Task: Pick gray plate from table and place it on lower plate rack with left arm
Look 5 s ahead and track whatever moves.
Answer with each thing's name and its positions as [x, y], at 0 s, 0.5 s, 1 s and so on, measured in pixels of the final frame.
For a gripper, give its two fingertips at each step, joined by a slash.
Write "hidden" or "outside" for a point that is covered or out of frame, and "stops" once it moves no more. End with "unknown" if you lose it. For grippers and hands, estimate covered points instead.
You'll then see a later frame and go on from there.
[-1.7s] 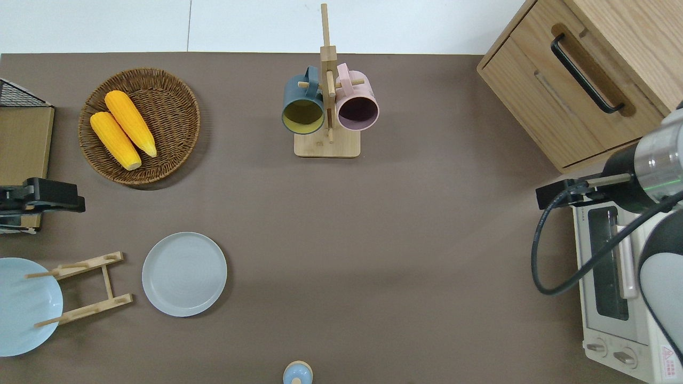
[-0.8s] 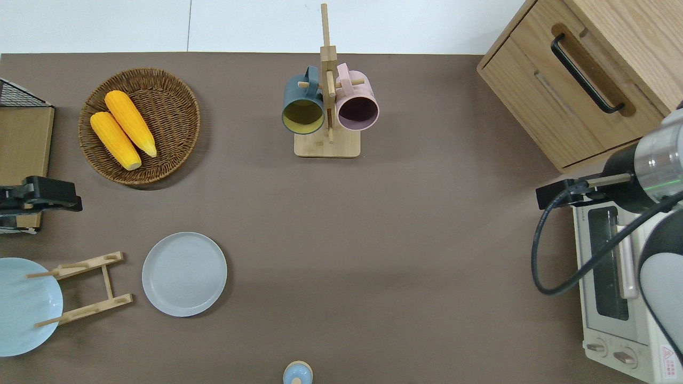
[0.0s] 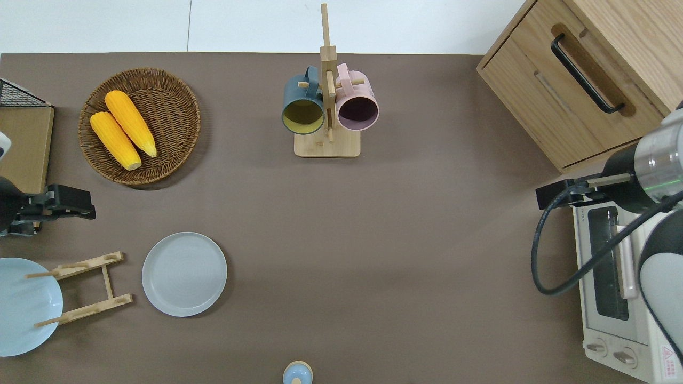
gray plate: [185, 274] [185, 274] [185, 274] [185, 274] [185, 274] [185, 274] [185, 274] [184, 270] [184, 264] [174, 260] [144, 263]
robot's left gripper: [92, 213]/[34, 229] [115, 215]/[64, 229] [123, 234]/[75, 246] [140, 260]/[95, 272] [154, 275]/[112, 286] [164, 283]/[124, 294] [170, 286]/[140, 295] [158, 288]/[154, 290] [156, 286]/[153, 287] [139, 270]/[137, 270] [106, 271]/[103, 272]

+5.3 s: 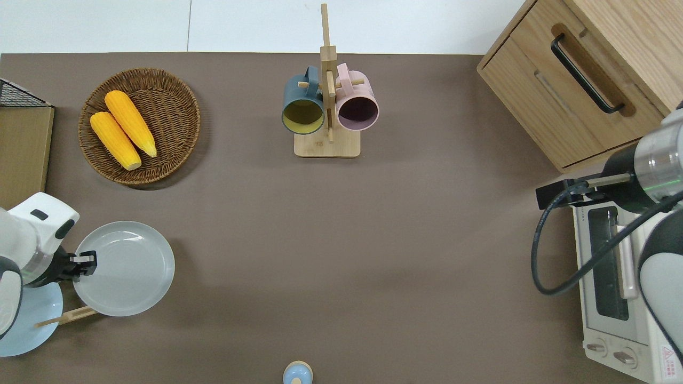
gray plate: [124, 269] [100, 279] [77, 290] [62, 295] [67, 290] [75, 287] stops
robot's left gripper: [78, 278]/[75, 278] [35, 291]/[31, 292] [7, 305]/[2, 306] [14, 303]/[10, 304] [25, 297]/[21, 298] [36, 296]/[32, 297] [66, 287]/[21, 298] [95, 266]/[37, 285] [92, 233]/[35, 259] [69, 223]/[13, 247] [59, 220]/[1, 236]

